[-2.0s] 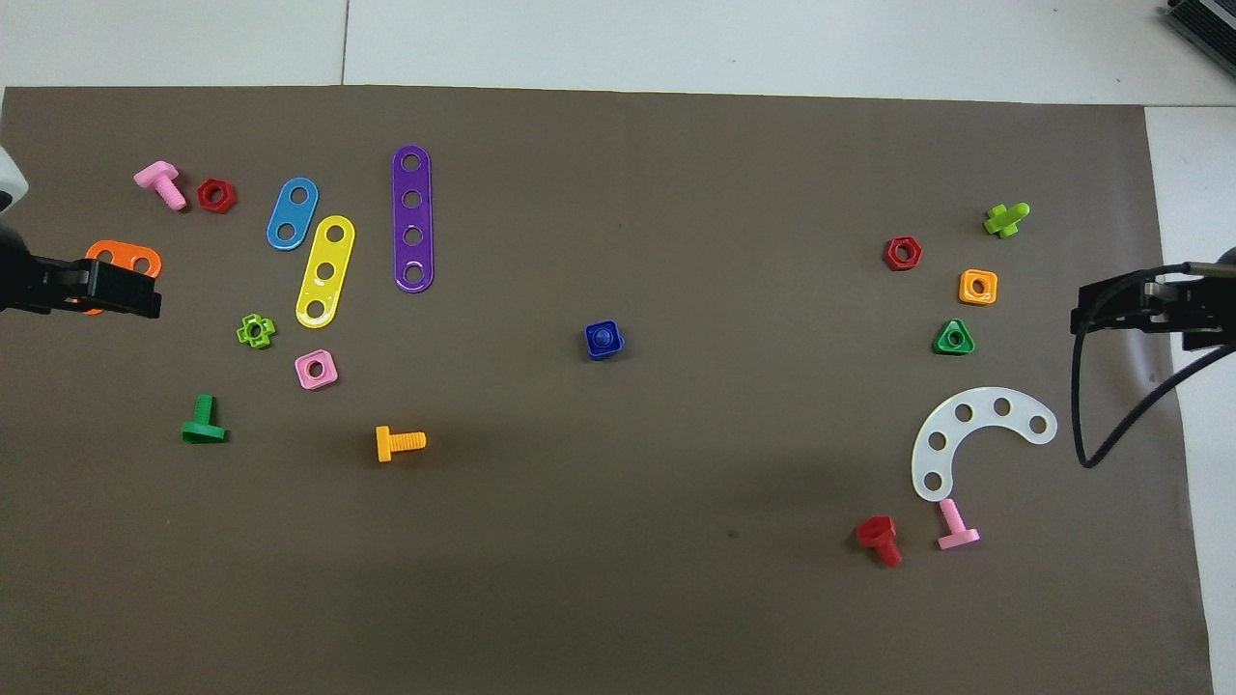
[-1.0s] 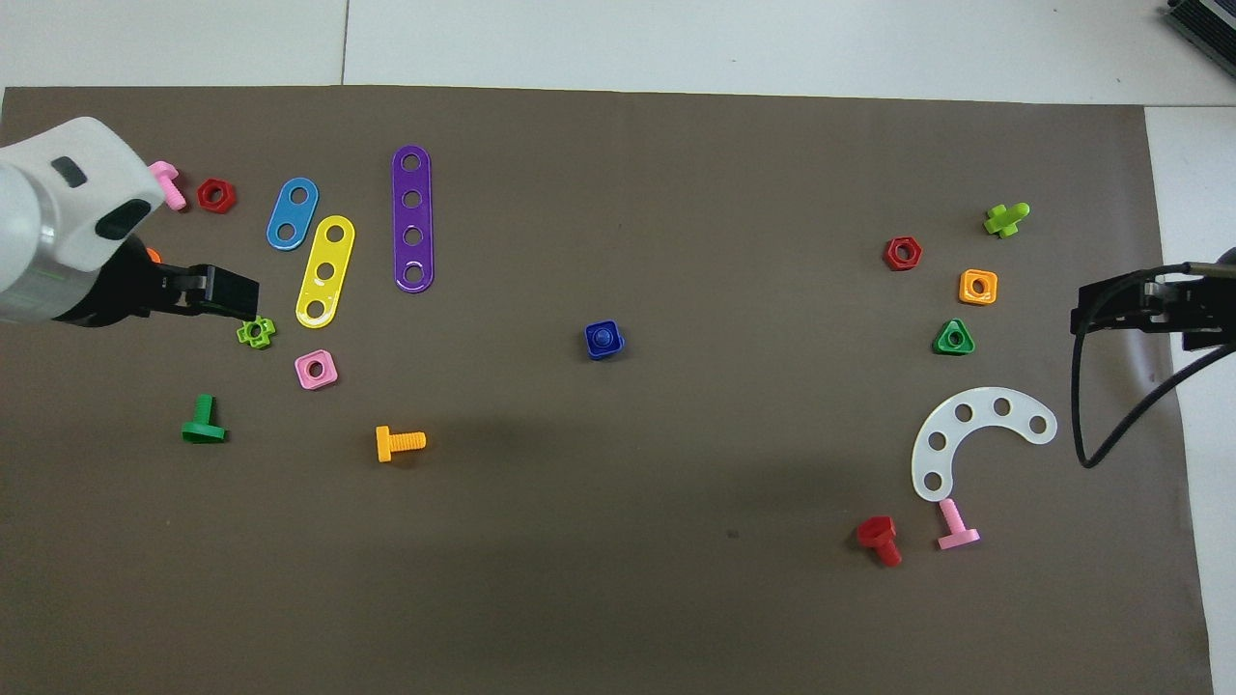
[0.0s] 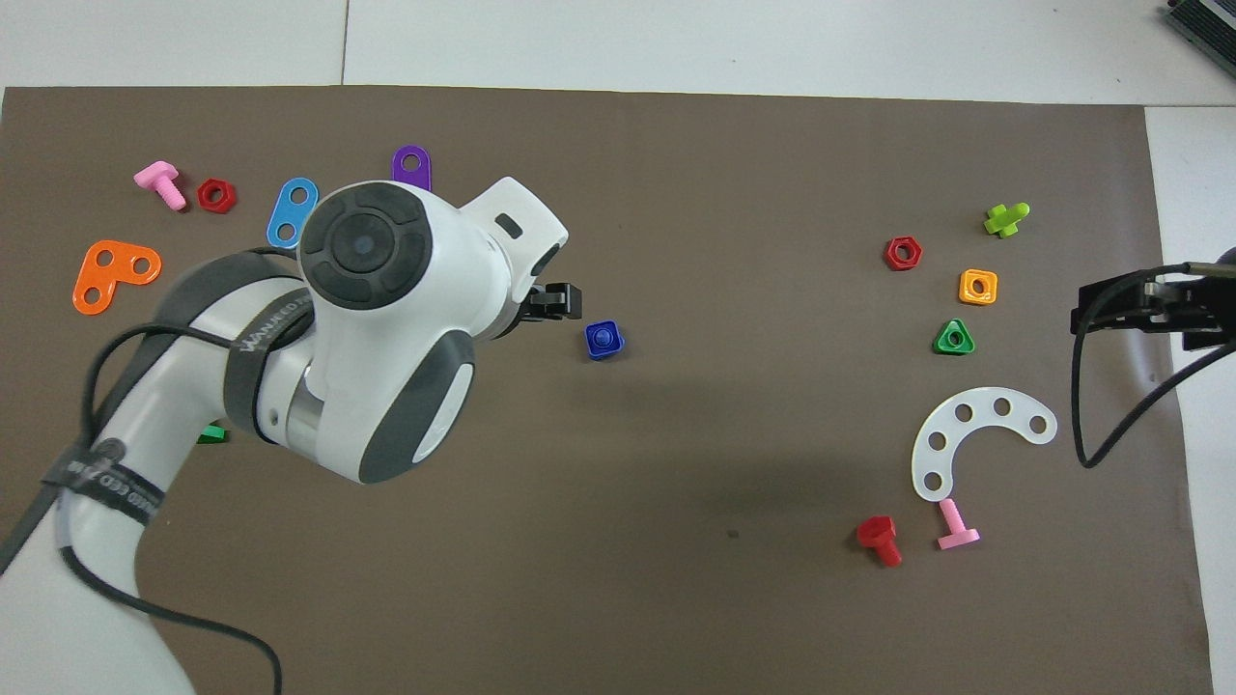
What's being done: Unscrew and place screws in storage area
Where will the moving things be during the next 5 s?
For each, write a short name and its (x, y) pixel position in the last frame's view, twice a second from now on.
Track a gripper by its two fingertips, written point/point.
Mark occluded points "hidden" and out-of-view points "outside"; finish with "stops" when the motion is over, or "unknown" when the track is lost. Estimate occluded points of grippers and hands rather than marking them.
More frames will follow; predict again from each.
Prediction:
blue square nut: (603, 340) (603, 340) (603, 340) hidden hidden hidden hidden hidden hidden (556, 288) (462, 288)
robot's left gripper: (552, 310)/(474, 311) (628, 330)/(561, 325) (628, 317)/(566, 313) (624, 327)/(567, 321) (623, 335)/(573, 330) (620, 338)/(575, 333) (616, 339)/(578, 335) (614, 340)/(581, 337) (613, 341)/(579, 338) (574, 283)/(537, 286) (471, 272)/(435, 272)

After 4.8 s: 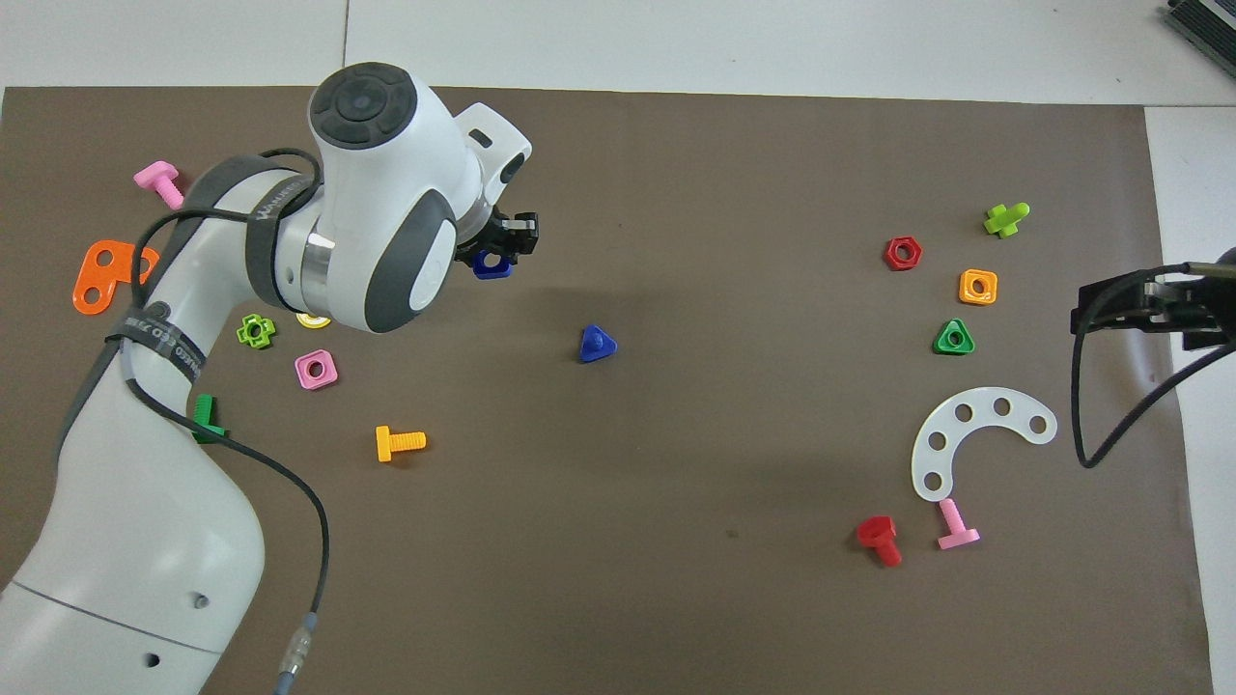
blue square nut: (492, 263) (415, 328) (397, 347) stops
blue triangular-head screw: (597, 344) (597, 344) (597, 344) hidden hidden hidden hidden hidden hidden (755, 268) (851, 284)
robot's left gripper: (510, 257)/(473, 260) (435, 326)/(401, 322) (414, 344)/(378, 338) (407, 318)/(339, 308) (250, 311)/(169, 313) (155, 348)/(55, 349) (155, 343)/(53, 346) (158, 339)/(57, 341) (156, 337)/(57, 336) (166, 332)/(69, 331) (166, 334)/(68, 333)
robot's right gripper: (1183, 337)/(1077, 323) (1183, 338)/(1077, 324) (1042, 315)/(944, 307) (771, 312)/(690, 299) (634, 329)/(565, 331) (619, 334)/(583, 335) (620, 342)/(587, 344) (618, 343)/(587, 345) (612, 337)/(598, 337) (732, 273)/(717, 272) (875, 280)/(860, 278)

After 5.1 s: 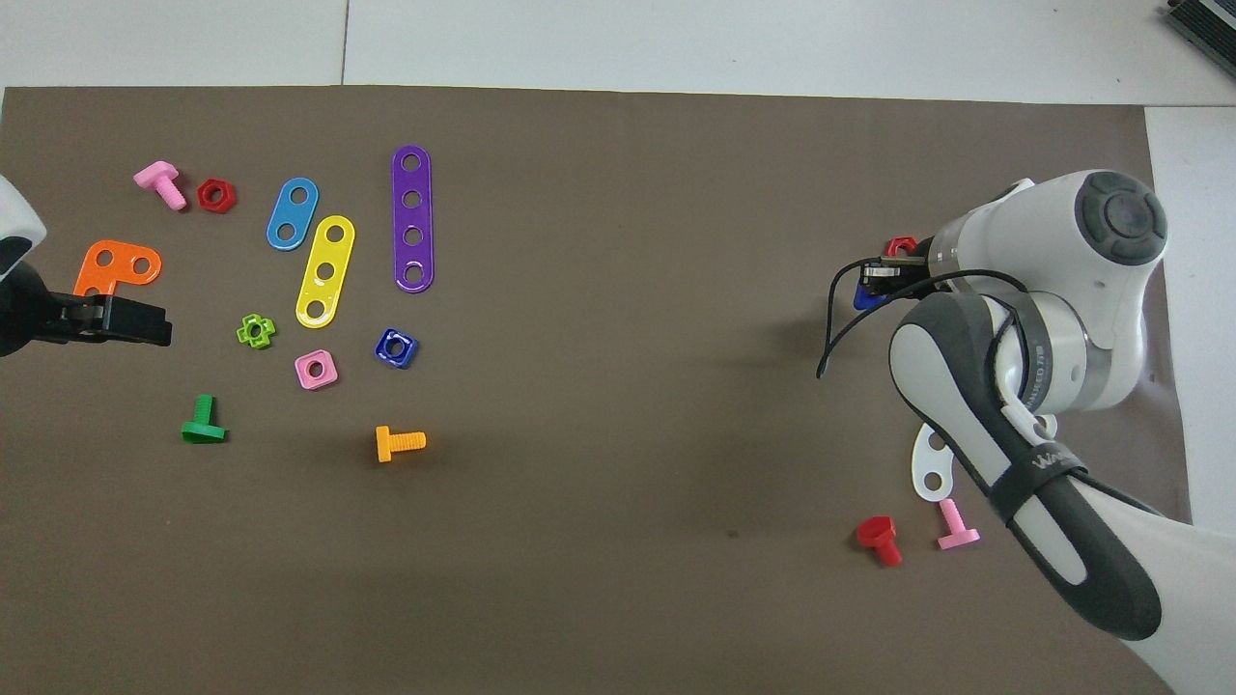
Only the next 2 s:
blue triangular-head screw: (871, 293) (884, 334) stops
robot's right gripper: (888, 293)/(874, 292) (899, 333)/(886, 331) (954, 305)/(888, 296) (1090, 296)/(996, 281) (1159, 315)/(1055, 295)

